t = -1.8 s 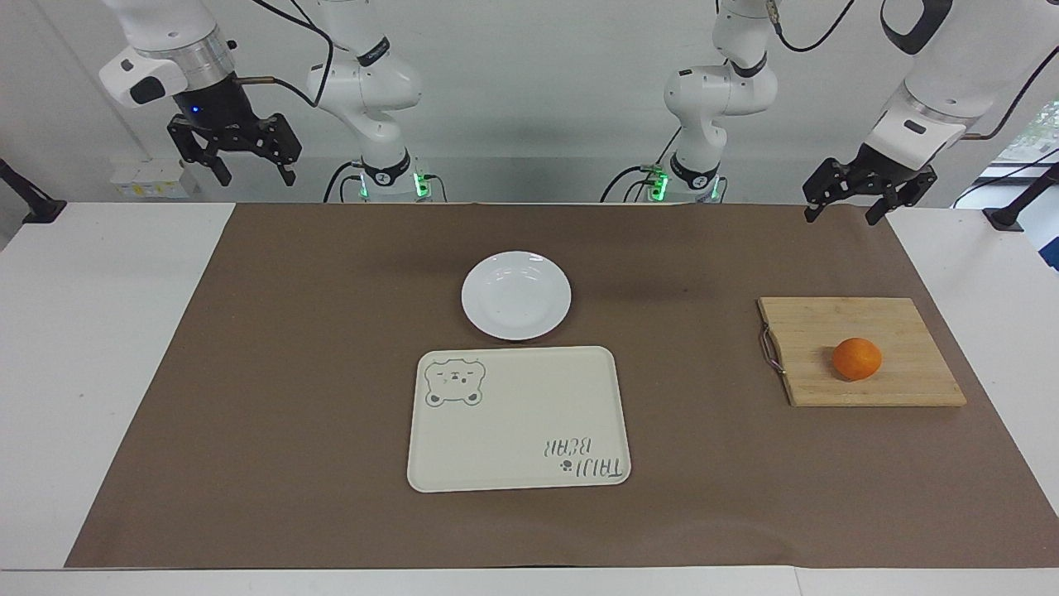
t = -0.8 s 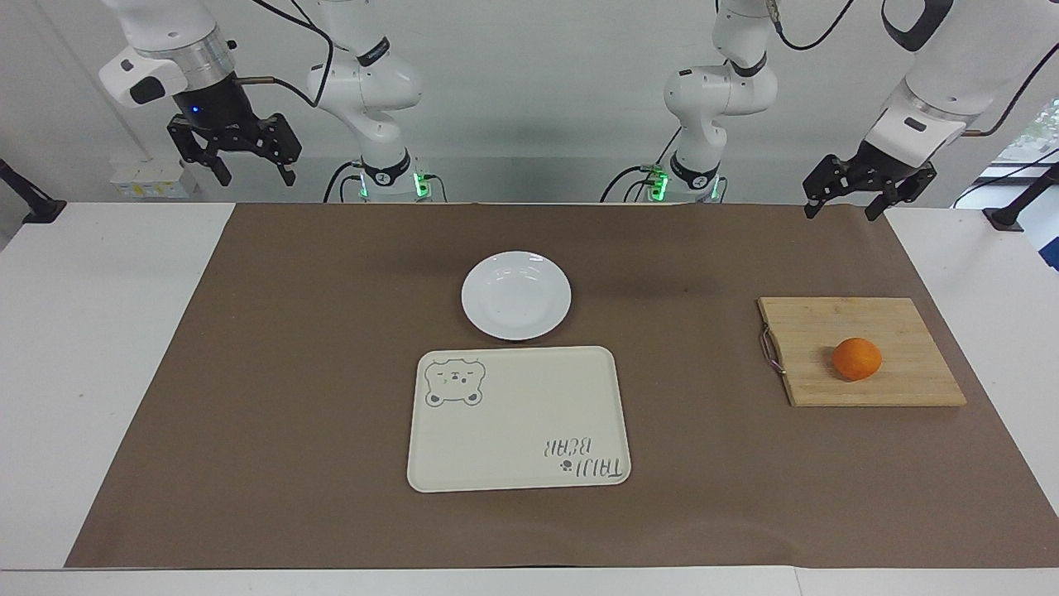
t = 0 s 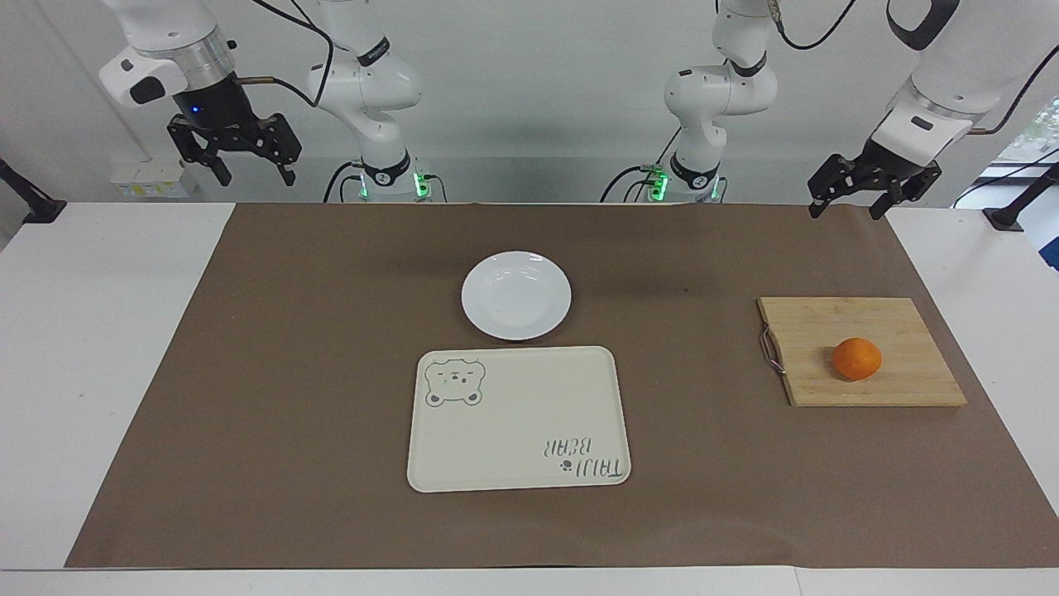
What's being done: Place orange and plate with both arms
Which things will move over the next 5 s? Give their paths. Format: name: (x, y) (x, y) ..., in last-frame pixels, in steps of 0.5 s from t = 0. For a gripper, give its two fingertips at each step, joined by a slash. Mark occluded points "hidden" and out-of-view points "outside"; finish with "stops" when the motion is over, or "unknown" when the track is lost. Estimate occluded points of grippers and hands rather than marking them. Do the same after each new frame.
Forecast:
orange: (855, 358) (855, 358) (855, 358) (855, 358) (855, 358) (855, 358) (858, 358) (865, 353) (867, 330) (841, 292) (767, 253)
robot's left gripper: (817, 213)/(873, 214) (818, 217)/(874, 217) (833, 233)/(887, 234) (836, 255)/(889, 259) (865, 292)/(919, 297) (857, 344)/(908, 348) (846, 368)/(893, 371) (845, 371)/(877, 371) (849, 350)/(884, 348) (812, 308)/(851, 307) (746, 263)/(787, 266)

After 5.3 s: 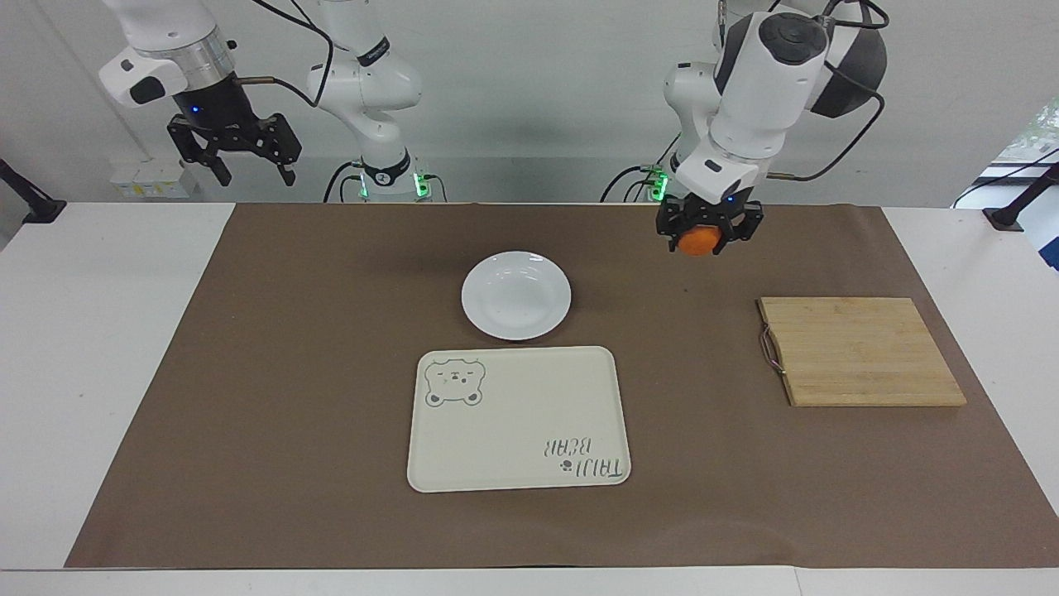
orange: (700, 238) (623, 241) (548, 261) (511, 271) stops
robot's left gripper: (675, 251)/(716, 253) (601, 250)/(638, 257) (528, 270)/(560, 280) (489, 284)/(518, 294) (507, 294)/(549, 304) (566, 304)/(614, 308) (666, 297)/(716, 302) (756, 283)/(811, 288) (784, 249)/(840, 254) (788, 232)/(845, 236) (788, 232)/(845, 236)

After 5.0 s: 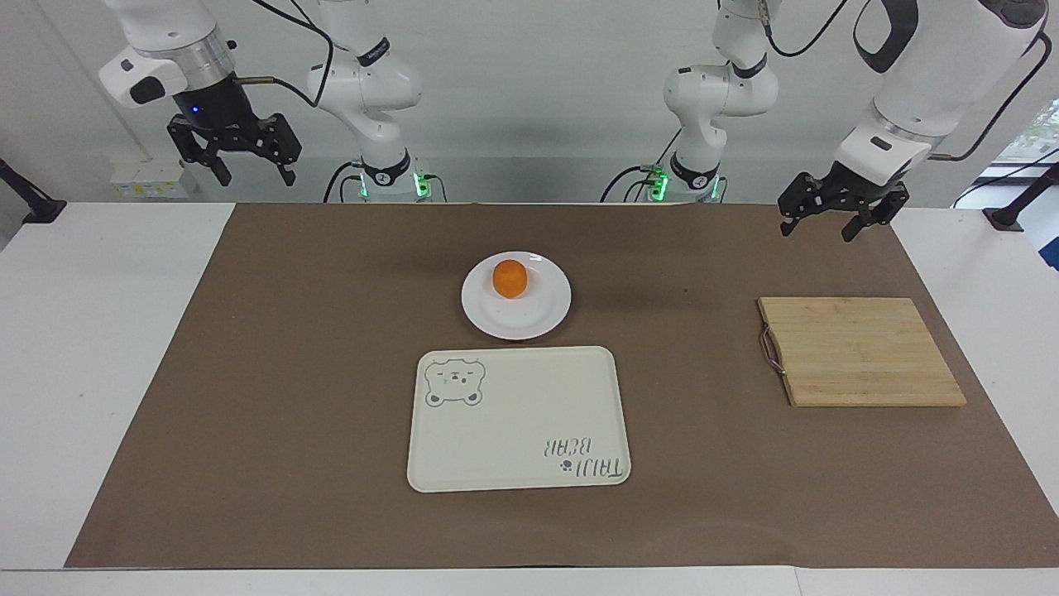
robot's right gripper: (230, 181)/(289, 181) (230, 181)/(289, 181) (230, 181)/(289, 181) (230, 181)/(289, 181) (230, 181)/(290, 181) (259, 184)/(315, 180) (336, 212)/(382, 202) (364, 258)/(404, 245) (411, 284)/(445, 269) (453, 296)/(483, 282) (479, 291)/(491, 285)

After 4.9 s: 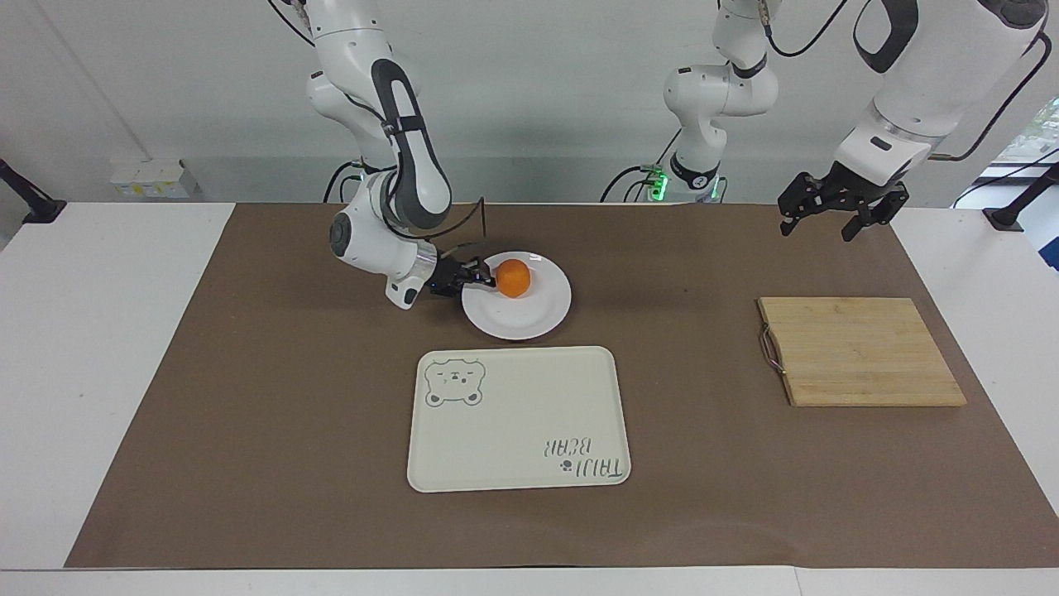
orange: (513, 278) (514, 270) (518, 274) (520, 299) (531, 341) (546, 376) (543, 387) stops
white plate: (516, 295) (516, 290) (514, 294) (516, 317) (526, 361) (537, 397) (539, 409) stops
robot's right gripper: (477, 291)/(494, 283) (482, 288)/(485, 287) (475, 282)/(477, 282) (481, 298)/(484, 298) (493, 336)/(496, 336) (502, 376)/(505, 377) (482, 377)/(498, 380) (397, 354)/(424, 354) (340, 327)/(383, 323) (267, 290)/(324, 289) (243, 247)/(303, 251)

